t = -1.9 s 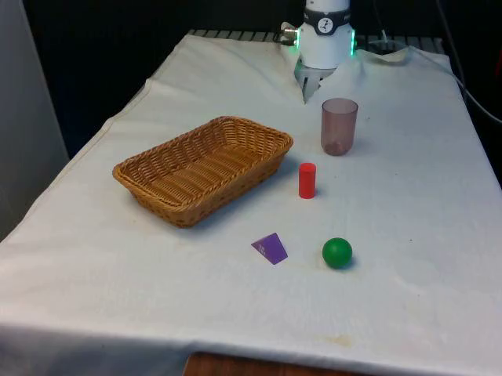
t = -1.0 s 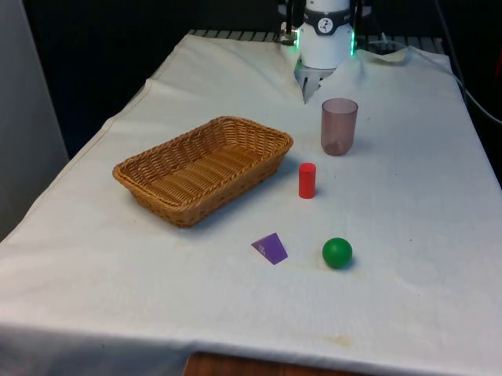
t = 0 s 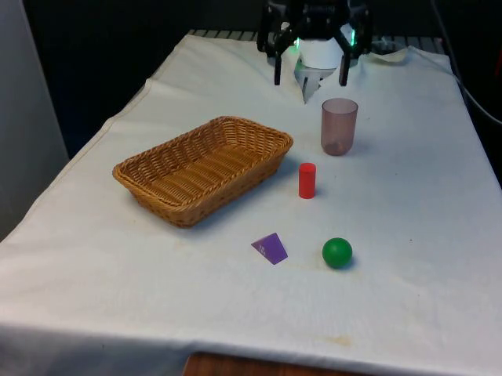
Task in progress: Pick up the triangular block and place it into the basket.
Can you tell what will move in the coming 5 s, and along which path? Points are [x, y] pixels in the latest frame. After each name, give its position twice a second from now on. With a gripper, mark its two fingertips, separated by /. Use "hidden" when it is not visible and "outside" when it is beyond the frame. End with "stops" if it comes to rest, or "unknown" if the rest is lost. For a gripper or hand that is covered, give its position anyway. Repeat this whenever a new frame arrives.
purple triangular block: [271, 248] [271, 248] [271, 248] [271, 248] [271, 248] [271, 248] [271, 248] [271, 248] [266, 251] [262, 236] [259, 208]
black two-finger gripper: [277, 84]/[343, 85] [270, 118]/[332, 118] [261, 152]/[322, 151] [251, 185]/[312, 182] [244, 215]/[305, 210] [241, 238]/[300, 229] [239, 244]/[296, 231] [240, 248]/[288, 236] [247, 250]/[277, 242] [249, 233]/[271, 228] [246, 206]/[268, 201]

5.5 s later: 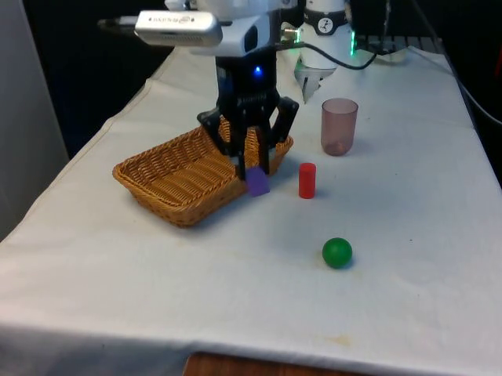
purple triangular block: [256, 181] [247, 164] [237, 148] [232, 141] [231, 141] [223, 151] [210, 164] [199, 170] stops
black two-finger gripper: [242, 179]/[265, 173] [233, 161]/[256, 155] [224, 145]/[247, 140] [220, 139]/[241, 134] [219, 140]/[239, 135] [211, 149]/[231, 145] [199, 161]/[218, 158] [185, 156]/[234, 149] [183, 140]/[233, 133] [185, 121]/[238, 114] [199, 111]/[255, 105]

